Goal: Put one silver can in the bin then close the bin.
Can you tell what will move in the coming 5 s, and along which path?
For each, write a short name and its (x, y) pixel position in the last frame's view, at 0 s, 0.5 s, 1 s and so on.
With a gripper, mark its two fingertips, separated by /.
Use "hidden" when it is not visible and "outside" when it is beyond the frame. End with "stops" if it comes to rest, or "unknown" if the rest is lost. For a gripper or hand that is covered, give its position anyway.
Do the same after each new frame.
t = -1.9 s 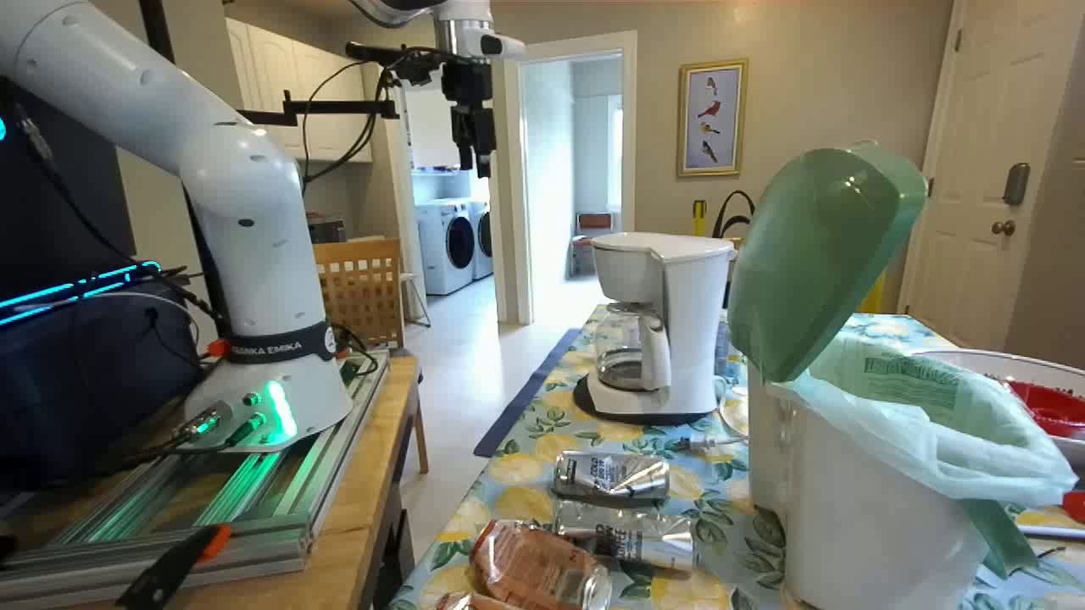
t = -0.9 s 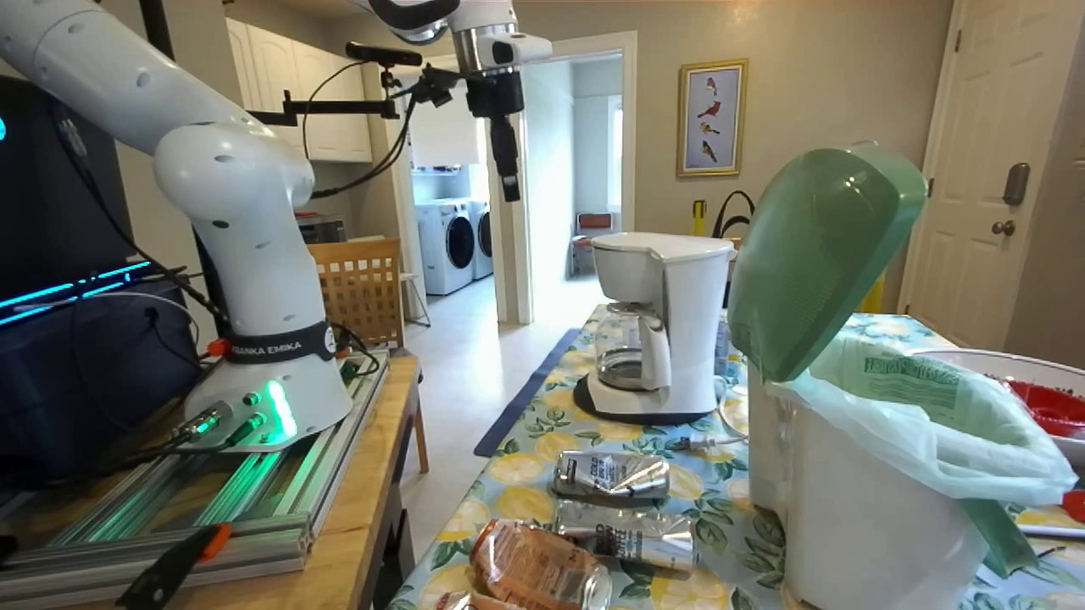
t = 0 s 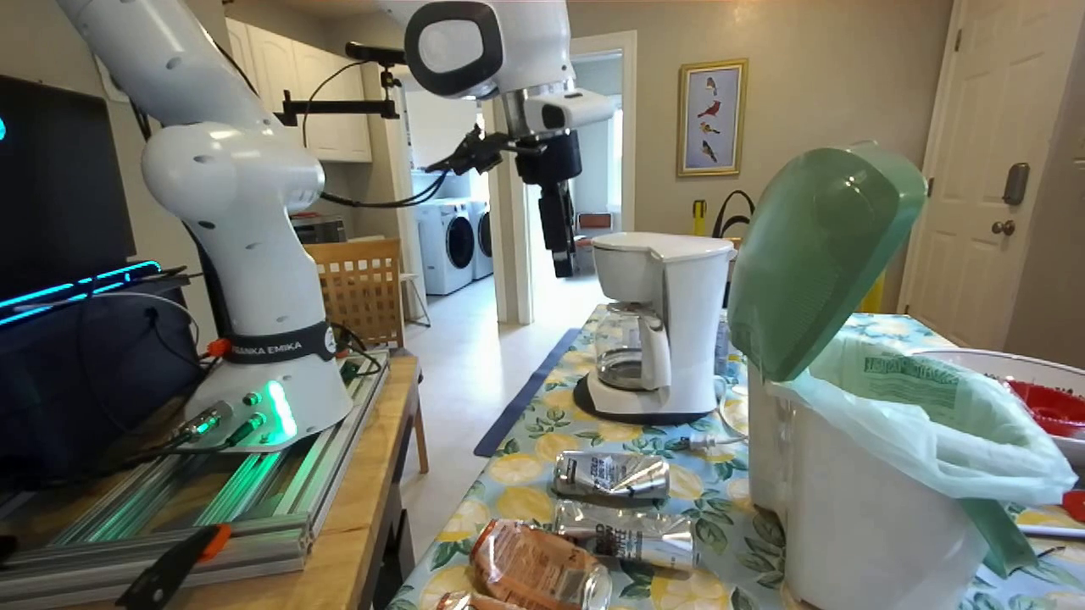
gripper: (565, 275)/(569, 254) (567, 287)/(571, 264) (573, 336)/(586, 310) (584, 396)/(589, 365) (599, 421)/(592, 388) (597, 455)/(587, 418) (584, 475)/(573, 439) (580, 478)/(570, 442) (577, 484)/(570, 456) (574, 485)/(567, 461) (586, 485)/(574, 450)

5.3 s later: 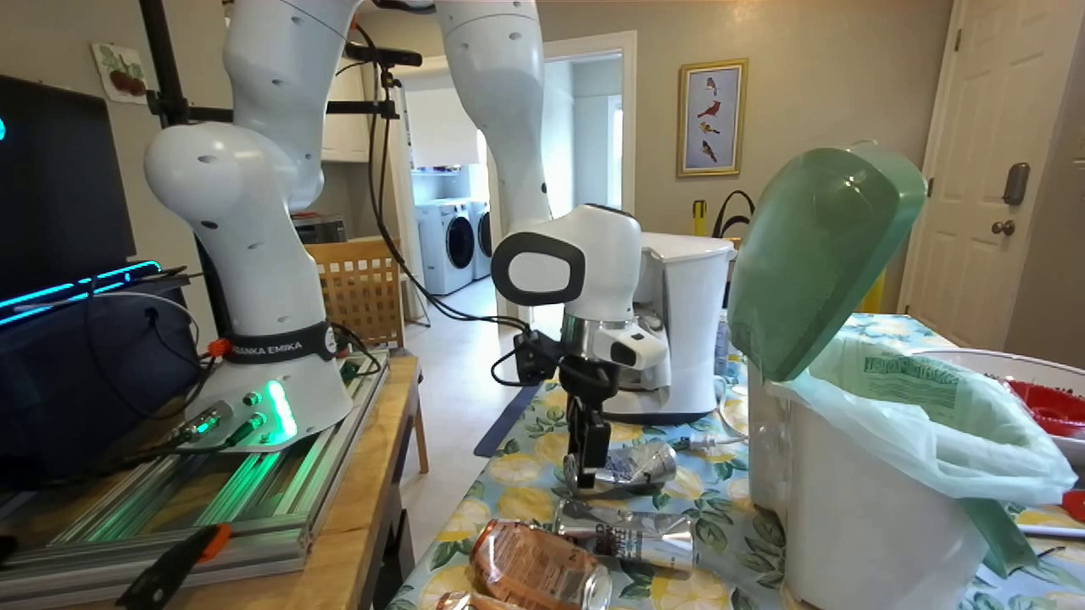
silver can: (621, 466) (631, 454) (640, 427) (642, 373) (639, 315) (646, 258) (674, 189) (716, 109) (765, 40) (820, 15) (879, 15)
gripper: (585, 485)/(575, 457) (590, 482)/(581, 459) (605, 445)/(596, 425) (607, 386)/(597, 370) (600, 329)/(590, 317) (610, 274)/(597, 267) (641, 202)/(624, 202) (682, 122)/(662, 131) (725, 49)/(704, 68) (786, 25)/(761, 48) (867, 21)/(835, 41)

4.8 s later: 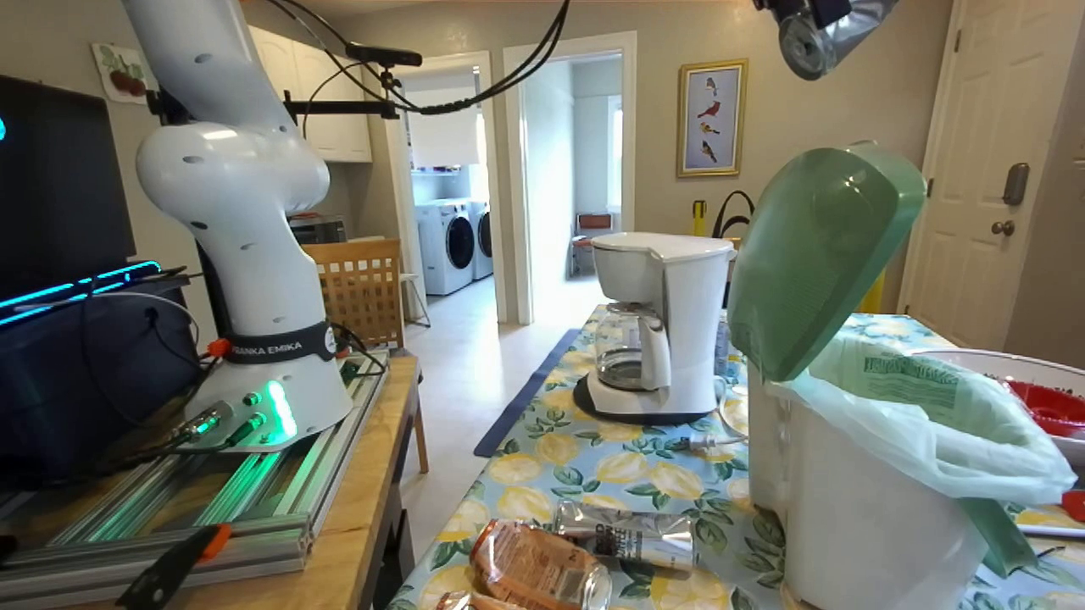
silver can: (861, 5) (905, 30) (950, 55) (987, 78) (993, 94) (993, 126) (992, 183) hidden hidden hidden hidden
gripper: (835, 20)/(806, 42) (905, 35)/(868, 53) (930, 70)/(891, 82) (938, 109)/(900, 115) (942, 127)/(905, 131) (934, 136)/(900, 138) (938, 132)/(890, 136) (944, 119)/(891, 126) (933, 99)/(887, 106) (860, 77)/(830, 85) (767, 100)/(755, 103)

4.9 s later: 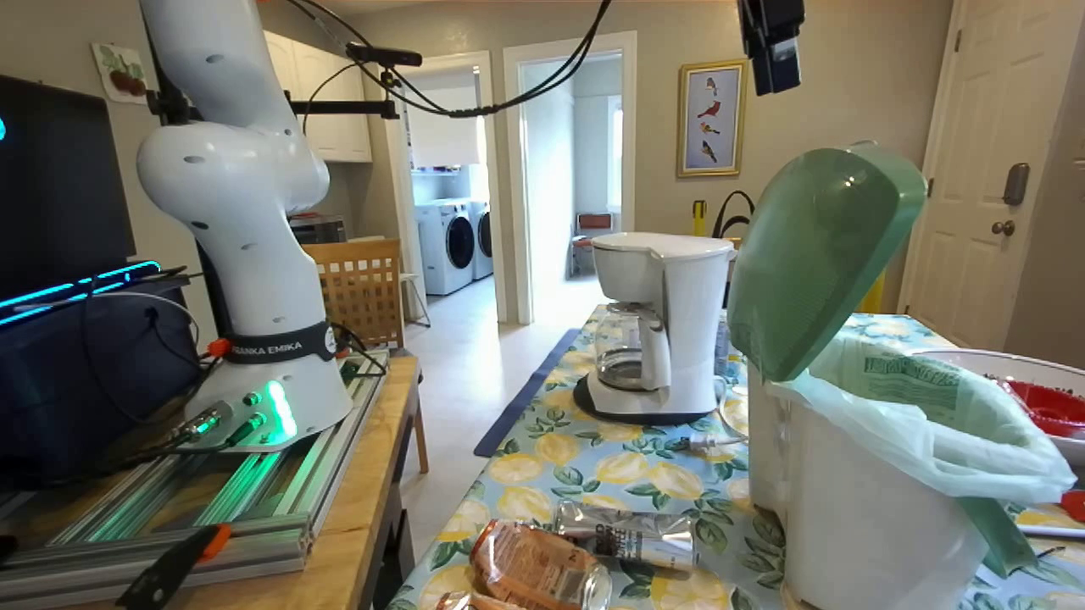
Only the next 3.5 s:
green bin lid: (822, 258) (822, 258) (823, 258) (831, 259) (880, 344) (896, 386) stops
gripper: (787, 88)/(771, 93) (742, 146)/(735, 144) (772, 191)/(762, 190) (800, 196)/(800, 196) (825, 197)/(825, 197) (827, 224)/(826, 224) (759, 204)/(752, 200) (699, 165)/(697, 164)

